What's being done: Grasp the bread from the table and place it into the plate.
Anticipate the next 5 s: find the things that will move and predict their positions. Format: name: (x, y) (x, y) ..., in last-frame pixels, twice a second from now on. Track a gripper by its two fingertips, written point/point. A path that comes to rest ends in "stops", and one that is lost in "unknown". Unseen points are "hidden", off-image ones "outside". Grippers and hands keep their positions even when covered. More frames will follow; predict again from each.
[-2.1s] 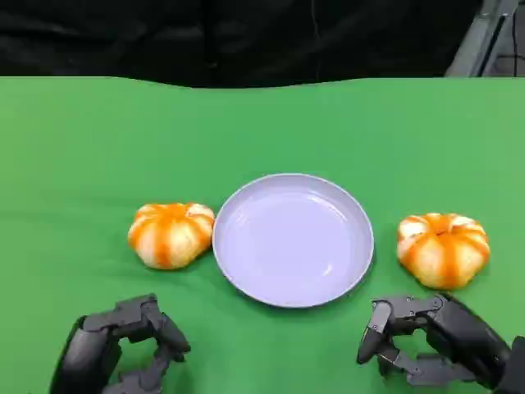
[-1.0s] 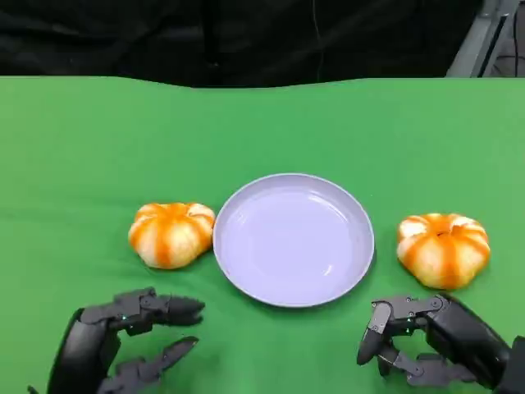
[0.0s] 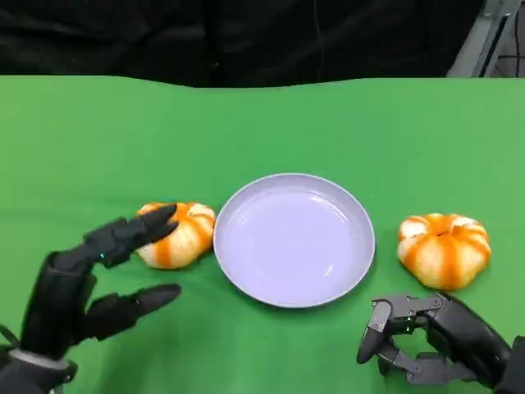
orange-striped bread bun: (171, 235) (171, 235) (171, 235) (171, 235) (171, 235) (171, 235) (171, 235) (172, 234) (173, 232) (172, 219) (169, 197)
left gripper: (180, 289)/(176, 208) (177, 259)/(180, 170) (185, 269)/(199, 185) (184, 278)/(196, 193) (182, 286)/(193, 201) (184, 283)/(195, 201) (188, 280)/(197, 202) (185, 272)/(199, 207) (181, 264)/(200, 211) (179, 250)/(199, 202) (179, 233)/(195, 183)

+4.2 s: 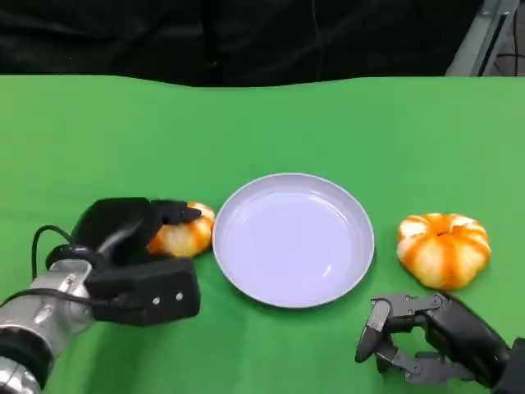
orange-striped bread bun: (174, 231) (171, 210) (168, 189) (176, 173) (230, 181) (278, 192) (300, 215) (287, 227) (280, 232) (282, 234) (285, 235)
left gripper: (179, 260)/(201, 213) (179, 243)/(197, 195) (179, 226)/(194, 176) (188, 214)/(201, 163) (235, 224)/(253, 173) (278, 236)/(301, 186) (297, 255)/(324, 207) (286, 259)/(311, 212) (278, 260)/(304, 216) (281, 258)/(305, 213) (291, 251)/(307, 198)

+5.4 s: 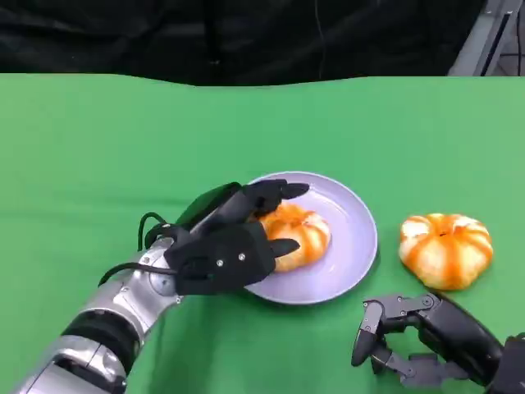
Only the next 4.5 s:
left gripper: (299, 245)/(309, 187) (279, 224)/(288, 155) (258, 203)/(266, 123) (226, 201)/(234, 115) (176, 228)/(186, 143) (154, 273)/(168, 191) (157, 310)/(172, 233) (186, 331)/(190, 264) (190, 333)/(207, 297) (174, 336)/(199, 330)

